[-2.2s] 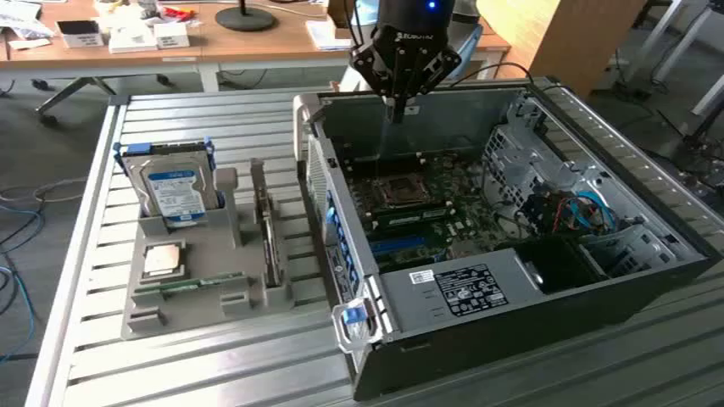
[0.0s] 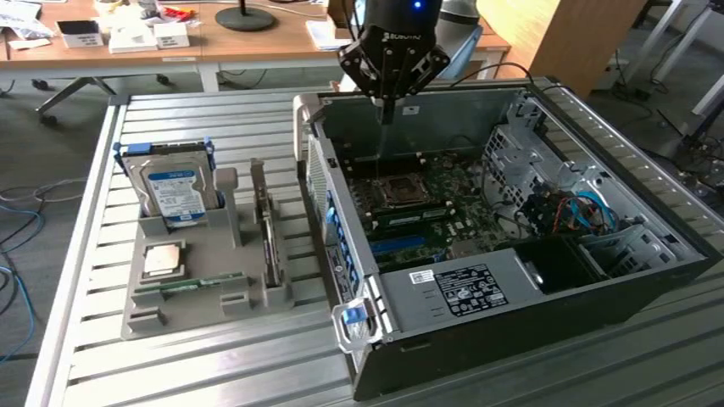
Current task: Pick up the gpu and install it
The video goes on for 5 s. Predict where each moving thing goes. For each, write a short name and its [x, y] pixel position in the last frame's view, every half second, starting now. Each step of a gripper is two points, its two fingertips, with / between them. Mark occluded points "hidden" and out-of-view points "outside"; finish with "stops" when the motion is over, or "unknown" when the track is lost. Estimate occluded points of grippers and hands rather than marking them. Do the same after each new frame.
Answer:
gripper: [383, 120]/[382, 120] [374, 121]/[374, 121] [366, 122]/[366, 122] [358, 122]/[358, 122] [350, 123]/[349, 123] [341, 124]/[340, 124] [331, 125]/[331, 125] [322, 126]/[321, 126] [312, 127]/[312, 127] [304, 128]/[303, 128] [295, 129]/[295, 129]

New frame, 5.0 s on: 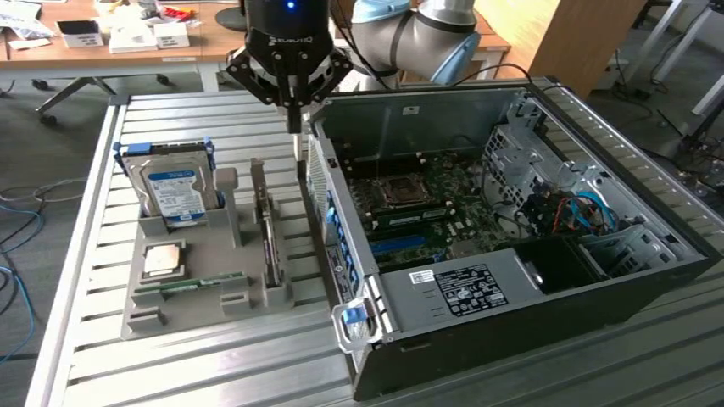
gripper: [295, 129]/[295, 129] [285, 130]/[284, 130] [274, 131]/[274, 131] [266, 133]/[265, 133] [261, 133]/[261, 133] [260, 134]/[259, 134] [259, 137]/[258, 137] [259, 143]/[258, 143] [259, 150]/[258, 150] [259, 155]/[258, 155] [258, 159]/[258, 159]

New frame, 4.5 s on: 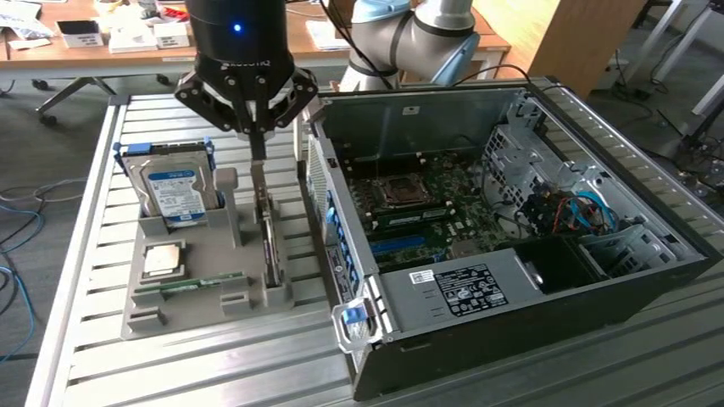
gripper: [259, 155]/[258, 155] [258, 159]/[258, 159] [256, 161]/[255, 161] [255, 163]/[255, 163] [255, 163]/[255, 163] [255, 163]/[255, 163] [255, 163]/[255, 163] [264, 162]/[246, 164] [270, 161]/[239, 164] stops

